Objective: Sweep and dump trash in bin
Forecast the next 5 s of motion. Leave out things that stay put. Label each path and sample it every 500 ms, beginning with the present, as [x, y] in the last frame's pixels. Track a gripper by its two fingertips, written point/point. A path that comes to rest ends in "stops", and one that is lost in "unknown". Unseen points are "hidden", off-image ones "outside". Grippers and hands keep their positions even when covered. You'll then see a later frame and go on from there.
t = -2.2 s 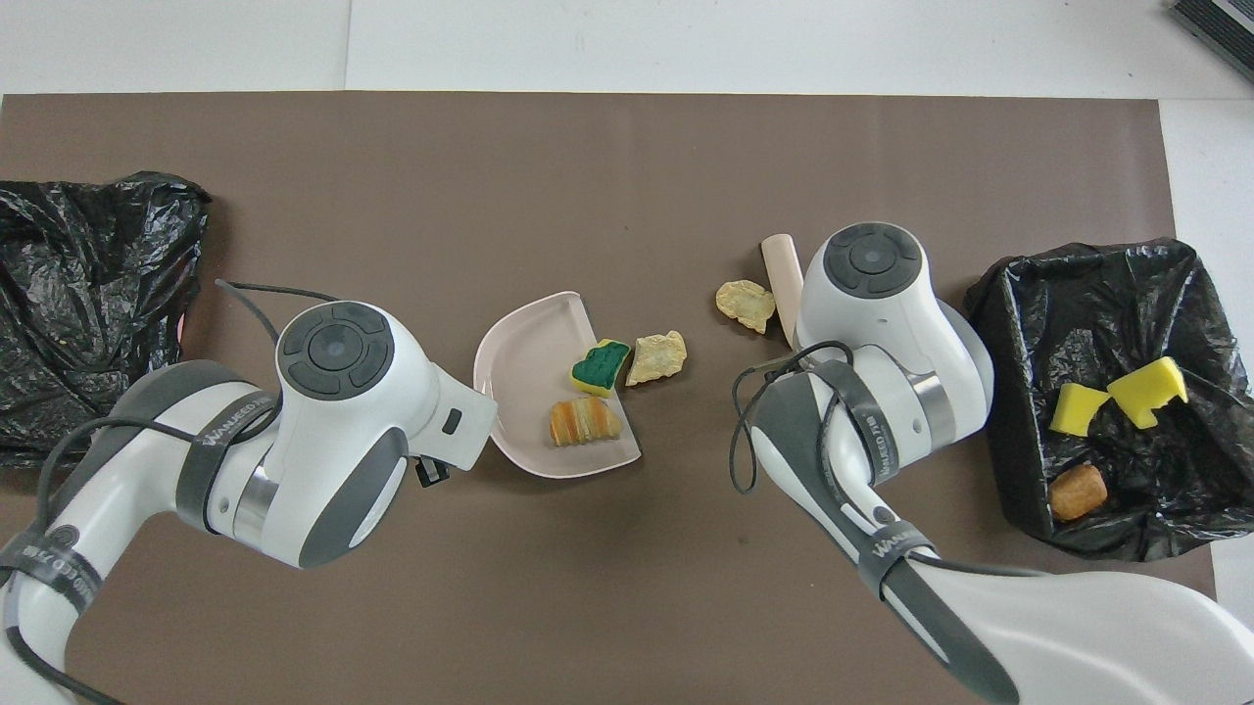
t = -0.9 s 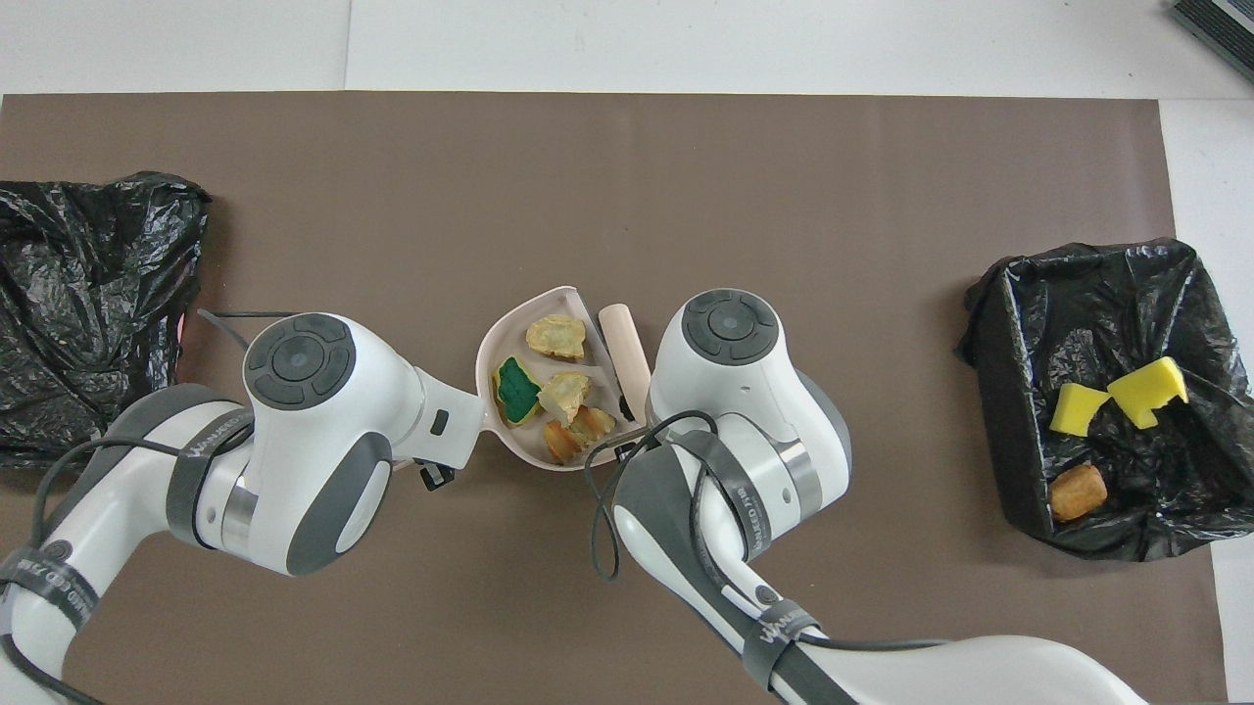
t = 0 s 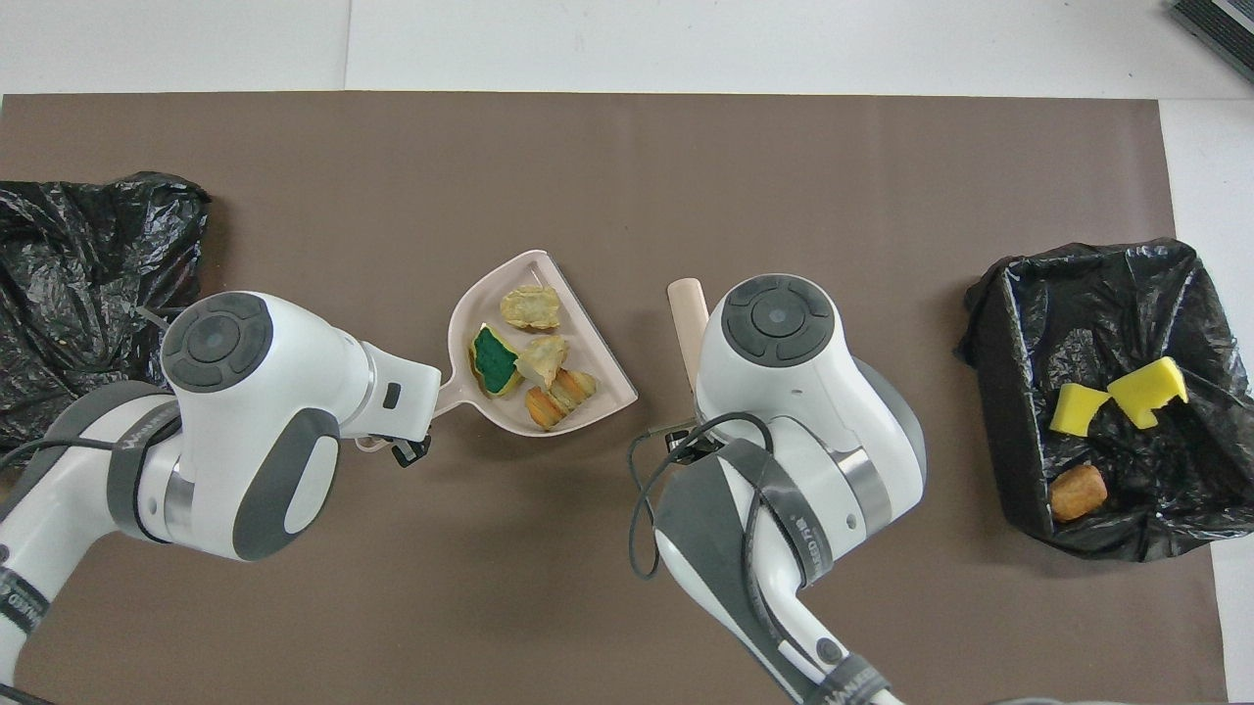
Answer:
pale pink dustpan: [523, 352] [277, 362] [81, 373] [4, 358] hidden hidden hidden [4, 211] [53, 170] [177, 161] [336, 187]
beige hand brush: [707, 392] [578, 552] [573, 578] stops
green and yellow sponge: [494, 360] [250, 358] [118, 372] hidden hidden hidden hidden [80, 188] [282, 226] [406, 249] [406, 249]
orange striped bread piece: [558, 398] [311, 425] [108, 435] [20, 415] hidden hidden [76, 339] stops
oblong pale bread piece: [541, 358] [299, 374] [98, 386] [10, 366] [0, 319] [3, 331] [6, 350] [8, 356] [8, 356] hidden hidden
rounded pale bread piece: [531, 307] [316, 304] [126, 325] [20, 295] [3, 266] [10, 273] [18, 293] [22, 300] [22, 300] hidden hidden
robot's left gripper: [345, 410]/[333, 387] [142, 414]/[137, 387] outside outside outside outside outside outside outside [42, 269]/[12, 251] [288, 292]/[259, 283]
robot's right gripper: [674, 528]/[653, 530] [597, 612]/[576, 614] [590, 630]/[558, 632] [655, 576]/[573, 578] [785, 473]/[697, 493] [941, 370]/[853, 397] [1060, 316]/[967, 333] [1211, 301]/[1107, 298] [1201, 333]/[1099, 329] stops

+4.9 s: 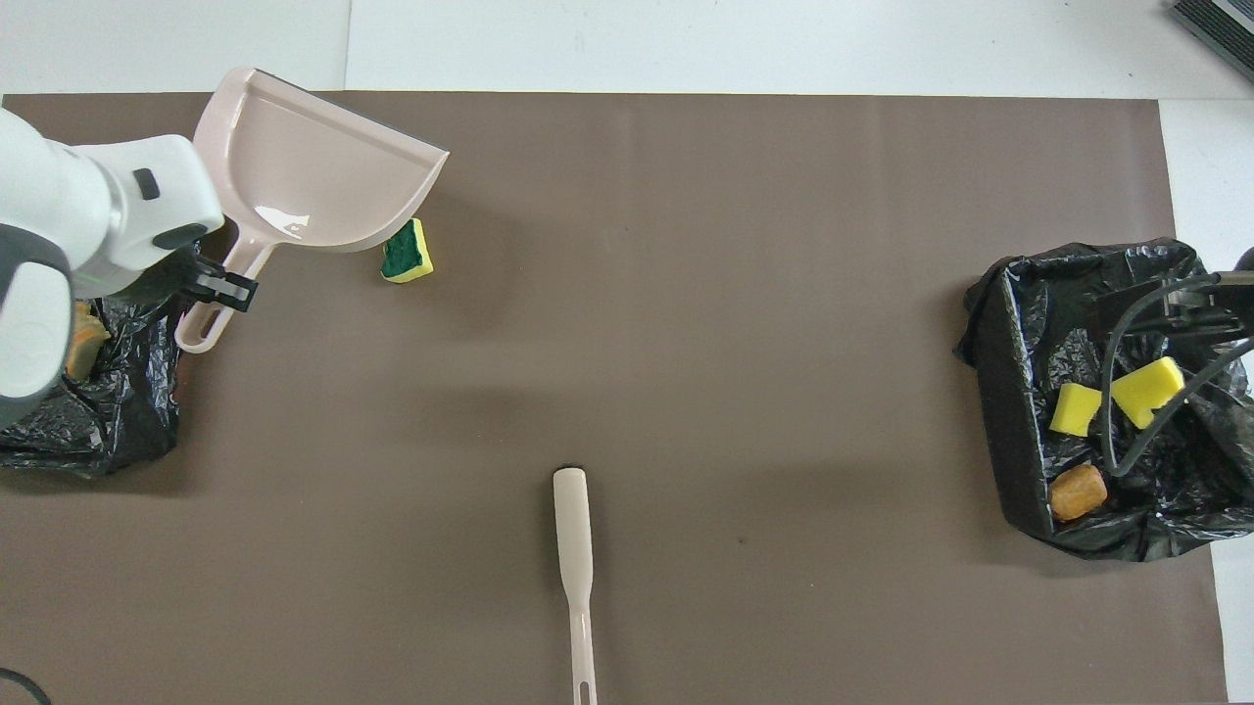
pale pink dustpan: [304, 182] [495, 209] [547, 246] [572, 274] [582, 282] stops
green and yellow sponge: [406, 249] hidden [406, 249] [406, 249] [406, 249] [406, 249] [406, 249] [406, 249] [406, 252] [350, 242] [288, 231]
robot's left gripper: [247, 293]/[218, 283] [472, 315]/[446, 311] [548, 341]/[524, 340] [577, 370]/[553, 369] [589, 368]/[534, 369] [470, 288]/[397, 300] [397, 254]/[325, 264] [418, 222]/[352, 233] [422, 233]/[367, 242] [393, 250]/[387, 250] [254, 216]/[248, 216]

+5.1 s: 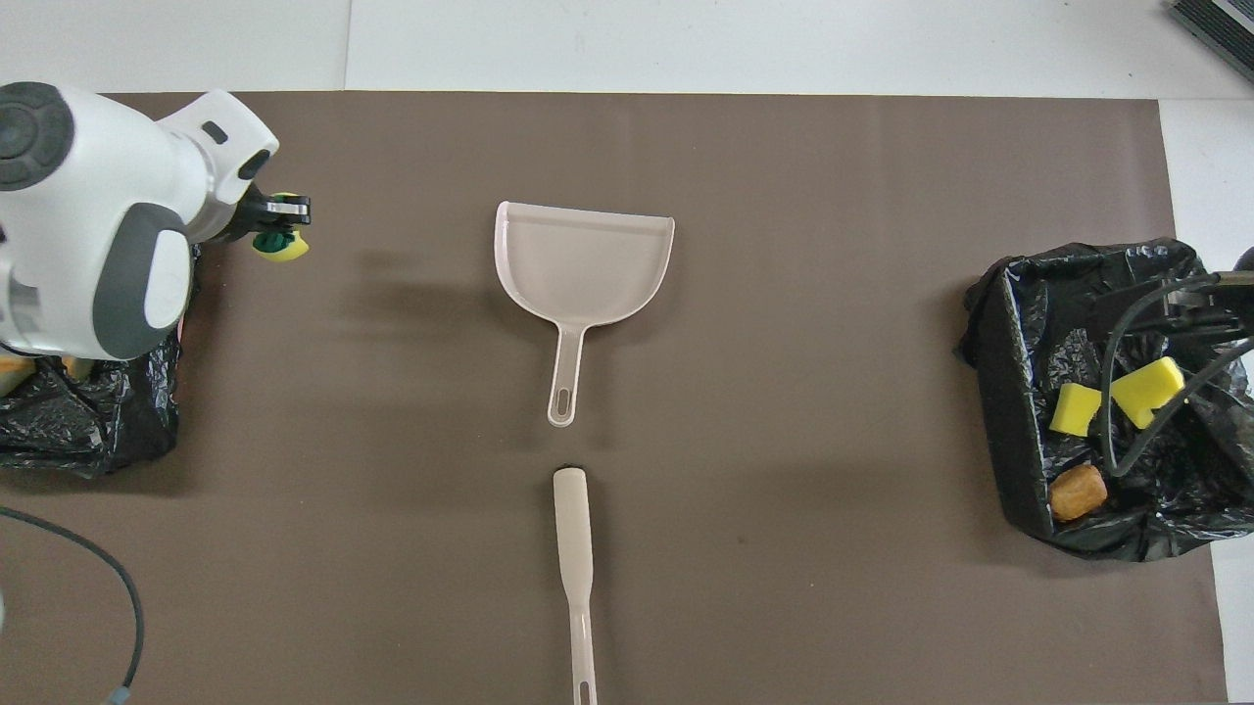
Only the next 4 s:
green and yellow sponge: [280, 229] [202, 232] [139, 258] [101, 275] stops
robot's left gripper: [222, 213]/[216, 213] [3, 235]/outside [75, 259]/[32, 255] [69, 246]/outside [68, 270]/outside [82, 347]/outside [69, 368]/outside [89, 360]/outside [63, 378]/outside

